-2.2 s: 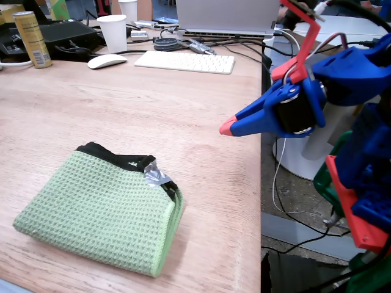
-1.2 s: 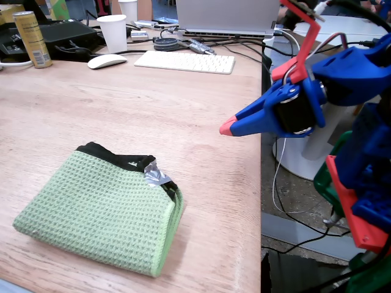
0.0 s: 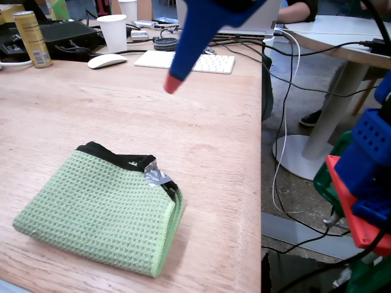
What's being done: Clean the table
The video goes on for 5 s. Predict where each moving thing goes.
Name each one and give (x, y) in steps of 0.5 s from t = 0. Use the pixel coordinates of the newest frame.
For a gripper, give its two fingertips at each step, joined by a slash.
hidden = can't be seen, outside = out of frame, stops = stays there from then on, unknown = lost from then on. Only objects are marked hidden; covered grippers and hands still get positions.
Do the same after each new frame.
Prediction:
folded green cloth: (104, 209) (104, 209) (104, 209) (104, 209) (120, 211) (159, 217) (197, 223) (186, 235) (200, 199) (229, 132) (220, 100)
blue gripper with red tips: (170, 93)/(166, 90) (132, 123)/(144, 106) (95, 152)/(121, 122) (96, 186)/(123, 146) (125, 209)/(144, 169) (161, 210)/(171, 184) (196, 212)/(198, 198) (192, 230)/(194, 216) (206, 198)/(208, 186) (232, 133)/(235, 124) (225, 100)/(229, 92)

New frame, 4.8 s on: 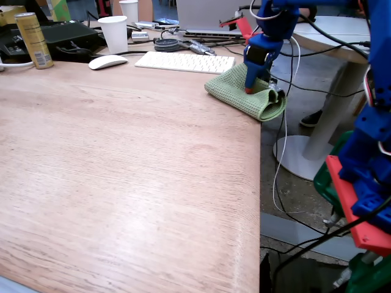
folded green cloth: (247, 92) (179, 112) (111, 132) (110, 192) (140, 187) (157, 123) (123, 140) (88, 157) (78, 155) (105, 123) (158, 96)
blue gripper with red tips: (248, 93)/(252, 87) (191, 109)/(194, 99) (133, 124)/(136, 112) (124, 188)/(124, 174) (145, 187)/(145, 176) (161, 122)/(163, 115) (127, 136)/(128, 128) (94, 150)/(94, 141) (85, 148)/(85, 139) (114, 124)/(114, 117) (166, 96)/(166, 90)

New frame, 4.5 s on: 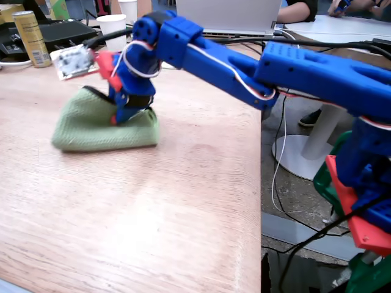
folded green cloth: (105, 123) (158, 96) (211, 69) (188, 46) (199, 100) (210, 153) (221, 206) (219, 209) (217, 211) stops
blue gripper with red tips: (114, 124)/(114, 117) (166, 96)/(166, 90) (218, 68)/(219, 62) (193, 31)/(196, 26) (206, 84)/(211, 74) (219, 137)/(226, 123) (232, 190)/(241, 172) (224, 166)/(230, 153) (216, 142)/(218, 134) (210, 125)/(210, 121) (211, 134)/(211, 129)

